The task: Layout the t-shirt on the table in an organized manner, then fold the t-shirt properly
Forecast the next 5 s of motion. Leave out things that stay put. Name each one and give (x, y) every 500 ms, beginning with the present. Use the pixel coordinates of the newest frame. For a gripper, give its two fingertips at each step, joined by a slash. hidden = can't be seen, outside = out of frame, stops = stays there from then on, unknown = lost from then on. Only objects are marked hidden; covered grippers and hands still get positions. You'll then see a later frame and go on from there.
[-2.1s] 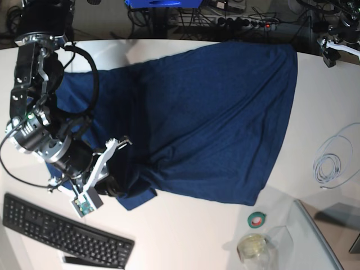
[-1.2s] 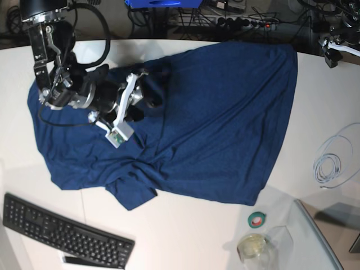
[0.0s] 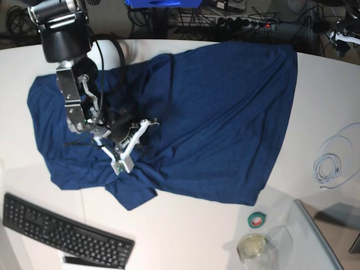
robot's left gripper: (357, 44)/(339, 56) (358, 45)/(340, 56) (359, 45)/(341, 56) (359, 45)/(340, 56) (354, 43)/(336, 54) (337, 18)/(318, 27) (294, 50)/(274, 57) (297, 51)/(277, 56) (314, 51)/(293, 55) (303, 64)/(282, 68) (291, 63)/(270, 65)
robot's right gripper: (144, 146)/(143, 146) (200, 181)/(200, 181) (249, 127)/(249, 128) (264, 91)/(264, 91) (268, 88)/(264, 96) (148, 126)/(121, 136) (114, 100)/(90, 109) (113, 95)/(90, 104) (113, 98)/(90, 106) (113, 98)/(90, 106) (58, 107)/(38, 103)

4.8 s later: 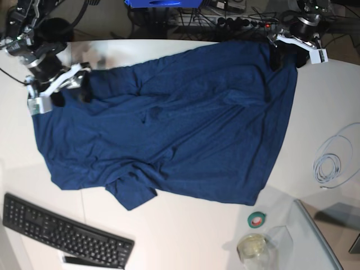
dark blue t-shirt: (172, 124) (172, 124) (171, 123) (170, 118) (169, 114) (168, 115) (168, 116) (167, 120) (167, 124) (166, 126) (165, 127)
robot's left gripper: (293, 63)/(271, 66) (286, 63)/(275, 64) (282, 63)/(282, 63) (302, 70)/(301, 70) (303, 64)/(302, 64) (307, 63)/(306, 63) (306, 84)/(306, 84) (299, 98)/(299, 98) (301, 106)/(300, 106) (298, 111)/(297, 112) (284, 126)/(284, 126)
robot's right gripper: (90, 104)/(67, 107) (39, 92)/(24, 82) (39, 84)/(39, 83) (34, 72)/(33, 71) (32, 64)/(32, 64) (32, 67)/(32, 66) (30, 76)/(29, 76) (34, 99)/(34, 98) stops

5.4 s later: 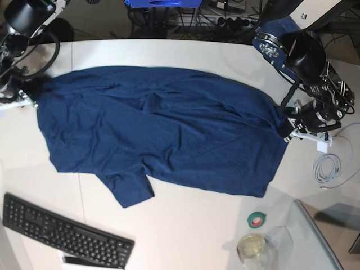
dark blue t-shirt: (164, 128) (164, 128) (164, 128) (164, 128) (164, 127) (165, 126) (168, 120) (170, 116) stops
robot's left gripper: (282, 134)/(281, 135) (303, 127)/(286, 142) (311, 100)/(291, 107) (288, 102)/(271, 109) (285, 105)/(273, 111) (278, 103)/(278, 103) (294, 80)/(293, 80) (294, 80)/(293, 80) (295, 77)/(294, 78) (295, 75)/(295, 75) (295, 73)/(294, 73)
robot's right gripper: (31, 102)/(25, 95) (17, 112)/(4, 101) (21, 109)/(7, 99) (20, 107)/(6, 97) (20, 108)/(6, 98) (19, 107)/(5, 97) (19, 107)/(5, 97) (34, 79)/(20, 69) (51, 60)/(36, 48) (47, 69)/(33, 61) (55, 64)/(41, 55)

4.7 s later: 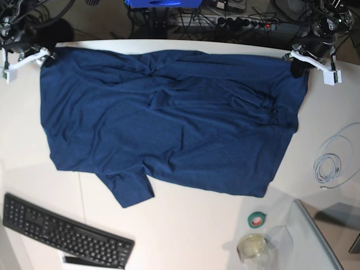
dark blue t-shirt: (170, 115) (170, 115) (171, 113) (170, 112) (170, 117) (169, 120) (169, 122) (168, 124) stops
robot's left gripper: (295, 75)/(294, 75) (295, 71)/(294, 71) (302, 63)/(302, 63) (305, 59)/(304, 59) (304, 76)/(303, 76) (293, 86)/(292, 87) (292, 93)/(291, 93) (286, 105)/(285, 105) (287, 111)/(279, 117) (296, 119)/(284, 130) (296, 83)/(282, 88)
robot's right gripper: (48, 68)/(33, 60) (47, 60)/(47, 60) (38, 64)/(38, 64) (31, 62)/(31, 62) (31, 80)/(31, 80) (37, 96)/(36, 96) (26, 90)/(26, 89) (37, 105)/(37, 105) (45, 113)/(28, 102) (28, 109)/(8, 100) (44, 93)/(22, 89)

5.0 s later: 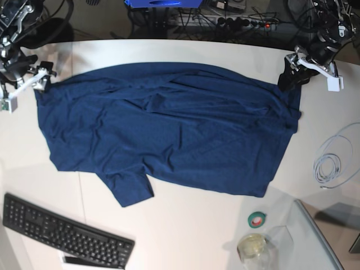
robot's left gripper: (296, 83)/(282, 88) (294, 78)/(282, 86) (294, 86)/(283, 95) (300, 87)/(291, 97) (301, 90)/(291, 100) (291, 90)/(285, 96) (291, 90)/(284, 96) (291, 90)/(284, 95) (285, 87)/(284, 87) (285, 86)/(284, 87) (282, 83)/(281, 84)
robot's right gripper: (44, 93)/(22, 89) (42, 91)/(21, 87) (42, 91)/(21, 86) (42, 91)/(21, 86) (42, 91)/(21, 86) (42, 91)/(21, 86) (39, 90)/(18, 84) (54, 87)/(38, 77) (44, 94)/(34, 81) (41, 98)/(35, 89) (44, 88)/(43, 87)

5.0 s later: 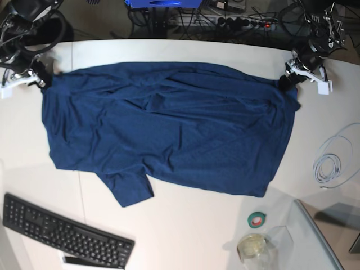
dark blue t-shirt: (168, 124) (170, 118) (175, 115) (176, 108) (174, 103) stops
robot's left gripper: (282, 83)/(281, 84) (300, 70)/(299, 71) (305, 69)/(304, 69) (307, 58)/(306, 58) (309, 65)/(308, 65) (302, 58)/(301, 58) (302, 57)/(301, 58) (331, 52)/(321, 57) outside outside outside
robot's right gripper: (44, 88)/(43, 87) (19, 106)/(18, 104) (19, 105)/(19, 103) (22, 93)/(21, 91) (30, 74)/(29, 73) (31, 71)/(30, 69) (32, 71)/(30, 67) (21, 84)/(14, 68) (26, 145)/(10, 137) (117, 185)/(97, 185) (120, 173)/(101, 172)

